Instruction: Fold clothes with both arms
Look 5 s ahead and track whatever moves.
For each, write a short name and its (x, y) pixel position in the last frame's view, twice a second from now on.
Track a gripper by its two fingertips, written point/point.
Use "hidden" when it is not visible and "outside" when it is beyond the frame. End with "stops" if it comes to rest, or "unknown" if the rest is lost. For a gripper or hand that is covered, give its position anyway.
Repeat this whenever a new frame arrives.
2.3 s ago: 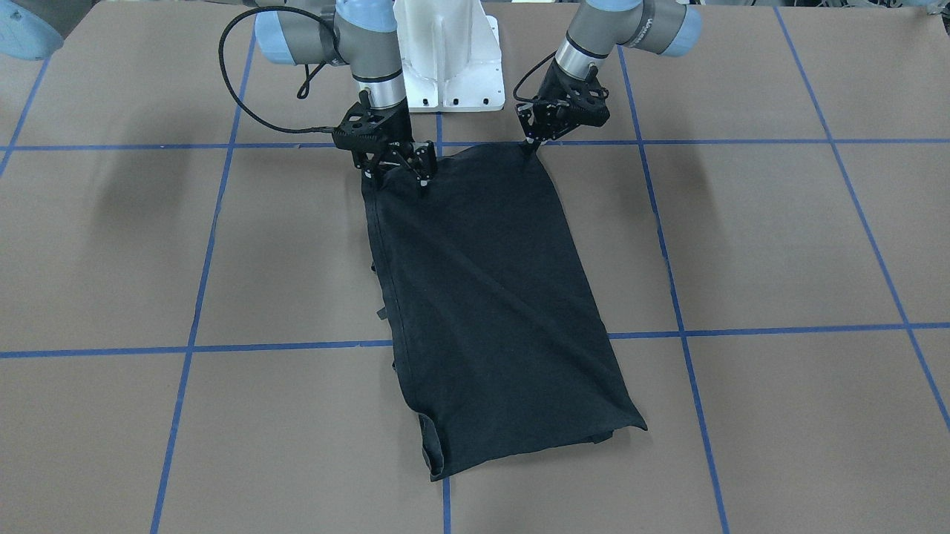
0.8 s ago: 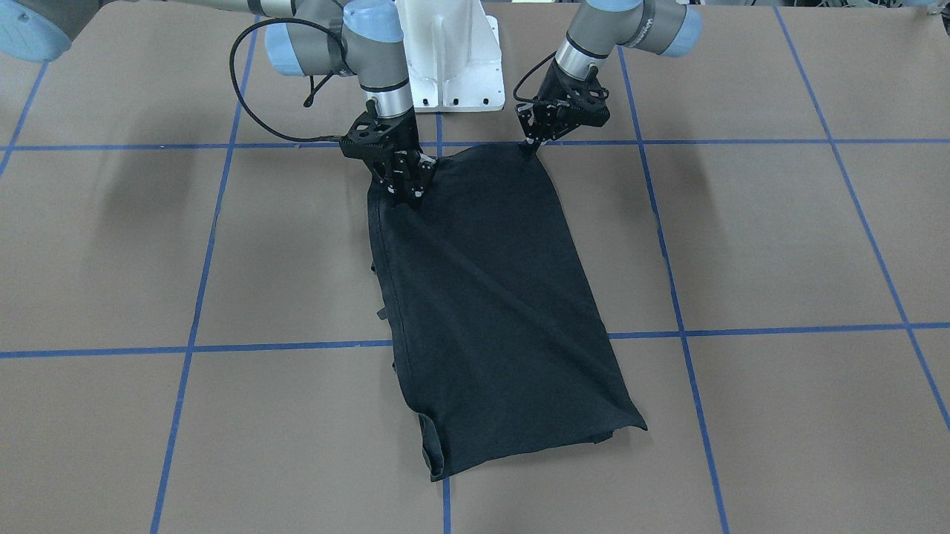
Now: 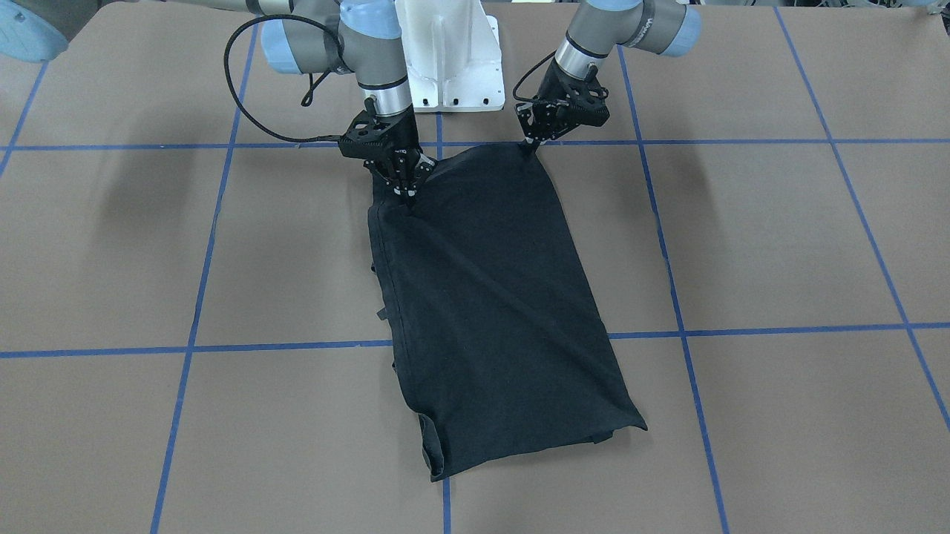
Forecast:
black T-shirt: (493, 314) (486, 300) (478, 285) (472, 275) (472, 284) (475, 297) (479, 312) (482, 326) (483, 337) stops
robot's left gripper: (529, 153)/(529, 153) (527, 145)/(526, 145) (524, 118)/(524, 118) (530, 123)/(530, 123) (532, 145)/(531, 145) (550, 186)/(549, 186) (567, 248)/(567, 248) (575, 314)/(574, 314) (578, 364)/(578, 364) (590, 394)/(589, 394) (606, 399)/(590, 398)
robot's right gripper: (409, 207)/(409, 207) (408, 182)/(408, 182) (408, 145)/(407, 145) (398, 153)/(397, 153) (386, 176)/(386, 176) (396, 214)/(395, 214) (398, 257)/(398, 256) (409, 309)/(408, 309) (423, 362)/(422, 362) (410, 380)/(410, 380) (420, 390)/(403, 386)

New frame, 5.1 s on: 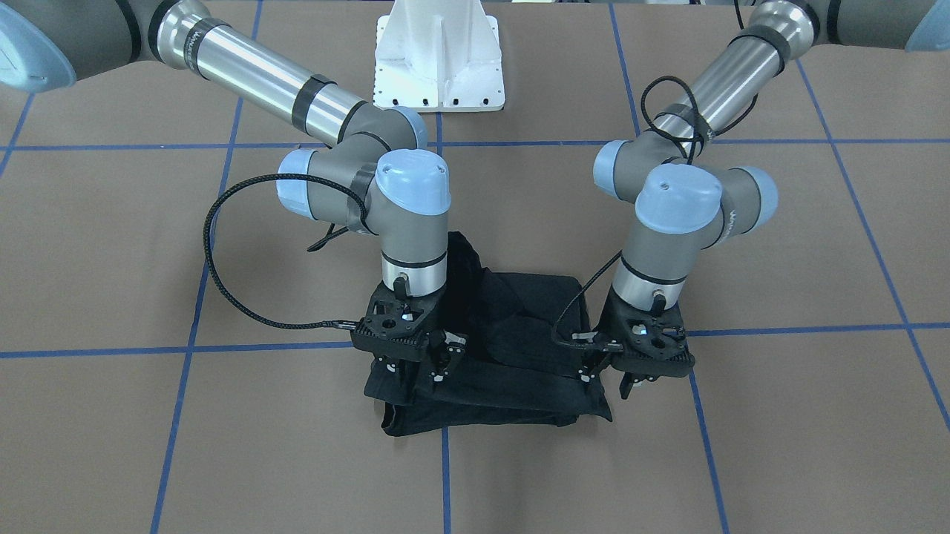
black T-shirt: (481, 343) (481, 343) (480, 343) (480, 343) (480, 345) (481, 348) (482, 351) (474, 361) (463, 373) (454, 383) (454, 383)
robot's left gripper: (613, 397)/(591, 394) (681, 357)/(620, 340) (686, 353)/(625, 335) (686, 352)/(625, 335) (686, 352)/(625, 335) (686, 352)/(625, 335) (686, 352)/(625, 335) (687, 350)/(626, 333) (687, 349)/(626, 332) (686, 348)/(625, 331) (711, 329)/(647, 309)
robot's right gripper: (427, 390)/(400, 384) (449, 326)/(389, 317) (461, 247)/(410, 244) (459, 238)/(417, 236) (450, 239)/(430, 238) (437, 244)/(437, 244) (409, 284)/(409, 284) (387, 391)/(387, 391) (345, 421)/(345, 421) (357, 425)/(324, 419) (302, 379)/(231, 375)

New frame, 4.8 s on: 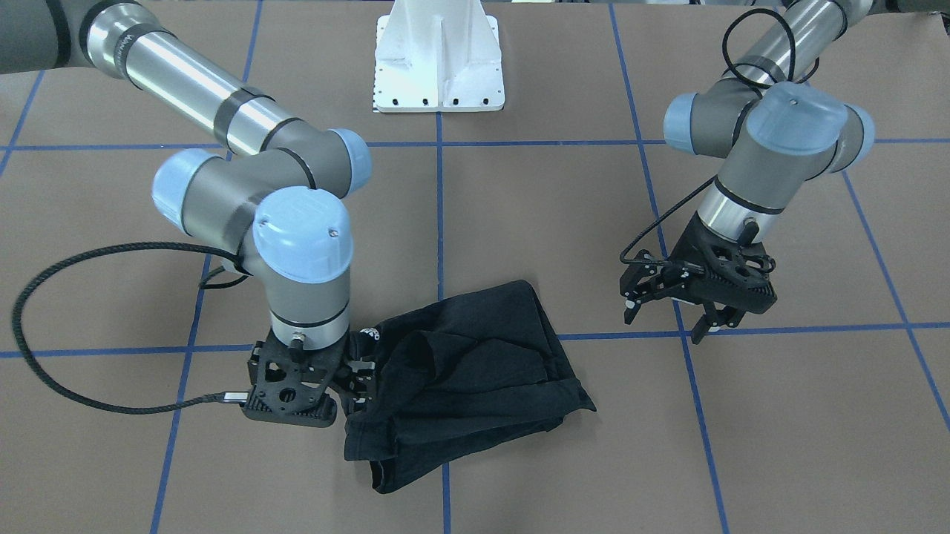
robot's left gripper: (691, 340)/(629, 321) (782, 306)/(711, 284) (931, 266)/(854, 245) outside outside outside stops
robot's right gripper: (344, 403)/(282, 396) (199, 331)/(123, 335) outside outside outside outside stops

